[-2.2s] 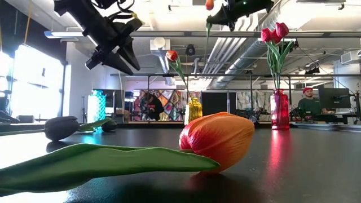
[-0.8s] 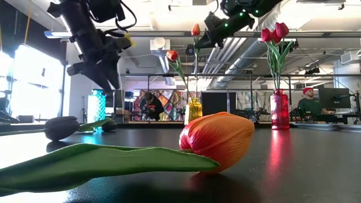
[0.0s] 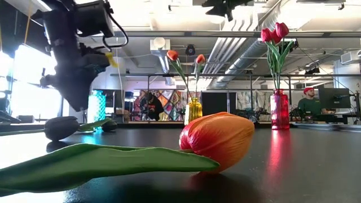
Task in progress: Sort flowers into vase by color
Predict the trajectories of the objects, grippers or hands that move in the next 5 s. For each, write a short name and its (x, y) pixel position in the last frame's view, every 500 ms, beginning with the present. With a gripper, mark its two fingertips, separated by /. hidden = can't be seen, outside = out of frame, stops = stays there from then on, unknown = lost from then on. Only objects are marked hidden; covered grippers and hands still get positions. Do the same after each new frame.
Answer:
black tulip: (90, 126) (90, 126) (85, 126) (103, 109) (146, 63) (142, 46) (123, 28) (115, 25) (110, 33) (105, 41) (102, 48)
robot's left gripper: (81, 110)/(87, 109) (67, 117)/(73, 117) (53, 136)/(56, 135) (96, 115)/(96, 115) (153, 68)/(153, 68) (144, 53)/(144, 53) (126, 37)/(126, 37) (116, 37)/(116, 37) (109, 42)/(109, 42) (105, 49)/(105, 49) (103, 55)/(104, 55)
robot's right gripper: (202, 8)/(204, 15) outside/(198, 7) outside/(199, 9) (204, 6)/(204, 16) (203, 7)/(204, 15) (201, 6)/(204, 13) (208, 13)/(212, 19) (207, 17)/(208, 24) stops

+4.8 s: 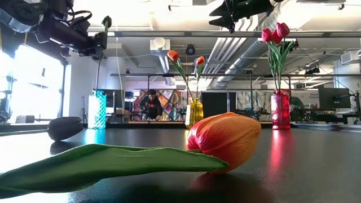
black tulip: (102, 46) (101, 52) (100, 54) (104, 58) stops
black tulip: (58, 129) (58, 129) (58, 129) (58, 129) (58, 129) (58, 129) (58, 129) (58, 129) (58, 129) (59, 126) (91, 97)
robot's left gripper: (104, 55)/(104, 55) (102, 58)/(104, 57) (100, 60)/(108, 57) (101, 65)/(109, 61) (98, 62)/(107, 57) (92, 67)/(98, 60) (77, 79)/(82, 69) (55, 93)/(62, 81) (14, 128)/(19, 118) (17, 145)/(19, 143) (83, 104)/(83, 104)

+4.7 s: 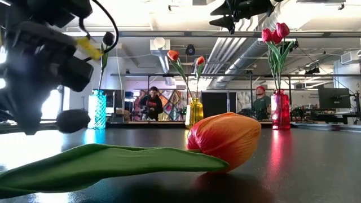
black tulip: (60, 123) (115, 75) (126, 49) (135, 24) (126, 19) (121, 28) (118, 40) (108, 39) (105, 36) (105, 48) (106, 53)
robot's left gripper: (31, 134)/(32, 134) (125, 79)/(126, 79) (136, 39)/(136, 39) (138, 19)/(138, 19) (134, 20)/(134, 20) (123, 35)/(123, 35) (123, 37)/(123, 37) (111, 32)/(111, 32) (109, 26)/(109, 26) (110, 42)/(110, 42) (109, 45)/(113, 43)

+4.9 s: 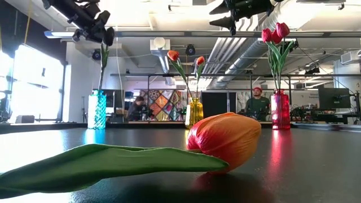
black tulip: (105, 53) (107, 53) (108, 52) (106, 55) (105, 59) stops
robot's left gripper: (109, 44)/(112, 43) (111, 44)/(117, 40) (114, 42)/(119, 37) (111, 45)/(117, 41) (111, 45)/(117, 40) (113, 45)/(118, 41) (106, 48)/(114, 44) (108, 38)/(116, 34) (118, 5)/outside outside outside
robot's right gripper: (208, 15)/(209, 24) (208, 15)/(209, 24) (208, 14)/(209, 22) (207, 13)/(209, 21) (207, 13)/(209, 21) (207, 12)/(209, 21) (208, 15)/(210, 26) (209, 14)/(210, 26) (209, 15)/(211, 28) (219, 7)/(219, 19) outside/(227, 8)

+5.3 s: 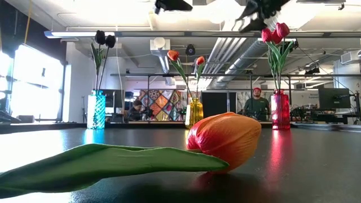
green-stemmed flower: hidden hidden hidden hidden hidden hidden hidden (315, 112) (300, 29) (245, 25) (191, 22)
robot's left gripper: (192, 8)/outside (196, 29)/(206, 13) (196, 13)/outside (198, 8)/outside (202, 35)/(212, 12) (212, 57)/(224, 35) (211, 58)/(224, 35) (235, 23)/outside (239, 10)/outside (241, 5)/outside outside
robot's right gripper: (235, 21)/(238, 32) outside/(254, 11) (287, 5)/(303, 20) outside outside outside outside outside (338, 13)/(338, 13) outside outside

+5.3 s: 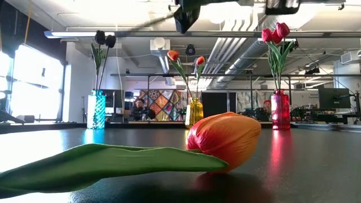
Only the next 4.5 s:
green-stemmed flower: (158, 20) (174, 16) hidden hidden hidden hidden (252, 5) hidden hidden hidden

